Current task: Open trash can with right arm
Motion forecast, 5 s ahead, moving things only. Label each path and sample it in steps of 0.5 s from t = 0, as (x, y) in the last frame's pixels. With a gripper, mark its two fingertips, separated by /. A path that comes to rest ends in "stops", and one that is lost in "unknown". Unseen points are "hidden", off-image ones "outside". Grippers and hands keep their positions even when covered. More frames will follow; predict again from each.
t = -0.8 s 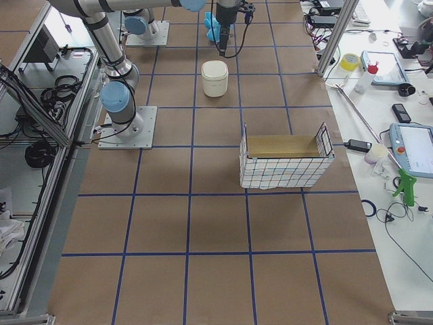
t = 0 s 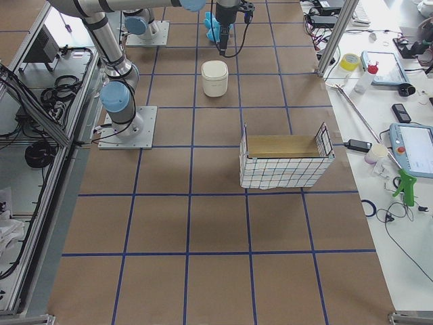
black robot gripper: (221, 54)/(223, 54) (222, 54)/(224, 54) (222, 54)/(224, 54) (221, 54)/(223, 54) (221, 54)/(223, 54) (221, 54)/(223, 54) (222, 55)/(224, 55) (223, 56)/(225, 56) (223, 58)/(225, 58) (220, 62)/(222, 62) (217, 65)/(219, 65)

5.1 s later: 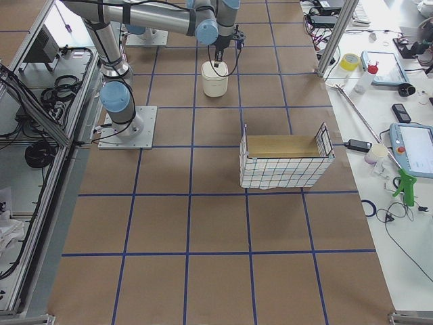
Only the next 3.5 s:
cream trash can lid: (214, 68) (214, 69) (214, 69) (214, 68) (214, 66) (214, 64) (214, 60) (213, 57)
black robot gripper: (216, 66)/(218, 66) (215, 70)/(217, 70) (214, 73)/(216, 73) (215, 74)/(217, 74) (216, 70)/(218, 70) (220, 67)/(222, 67) (224, 63)/(226, 63) (229, 60)/(231, 60)

